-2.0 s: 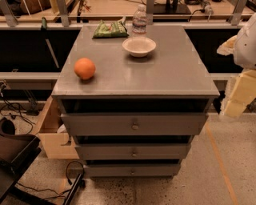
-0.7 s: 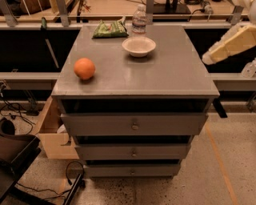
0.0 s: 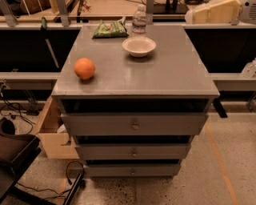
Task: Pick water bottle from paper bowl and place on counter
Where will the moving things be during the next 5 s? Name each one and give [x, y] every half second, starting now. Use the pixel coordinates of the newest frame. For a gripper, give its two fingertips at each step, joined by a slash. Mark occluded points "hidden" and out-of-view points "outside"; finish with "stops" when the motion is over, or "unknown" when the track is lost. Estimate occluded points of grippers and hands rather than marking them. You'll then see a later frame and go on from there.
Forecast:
robot gripper with yellow fingers: [187, 18]/[192, 14] [185, 17]/[190, 13] [168, 22]/[174, 18] [152, 27]/[158, 22] [142, 29]/[149, 24] [132, 31]/[139, 25] [126, 33]/[134, 27] [126, 33]/[133, 27] [129, 30]/[134, 26] [128, 29]/[132, 26] [127, 29]/[132, 26]

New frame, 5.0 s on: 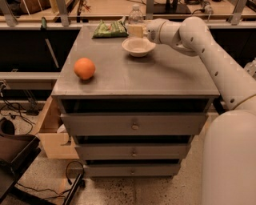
clear plastic water bottle: [136, 29] [136, 24] [136, 18] [135, 14] [135, 21] [132, 32] [126, 45] [122, 53] [120, 60] stops
robot gripper with yellow fingers: [127, 29]/[132, 26] [128, 24]/[133, 21] [127, 17]/[132, 14] [126, 11]/[132, 8] [125, 18]/[131, 13] [123, 29]/[129, 23] [117, 42]/[124, 36] [113, 51]/[120, 43] [112, 58]/[119, 51] stops

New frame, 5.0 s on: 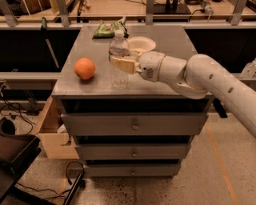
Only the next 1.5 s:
robot gripper with yellow fingers: [111, 60]/[119, 52] [111, 60]/[119, 52] [109, 63]/[119, 51] [108, 66]/[119, 50]

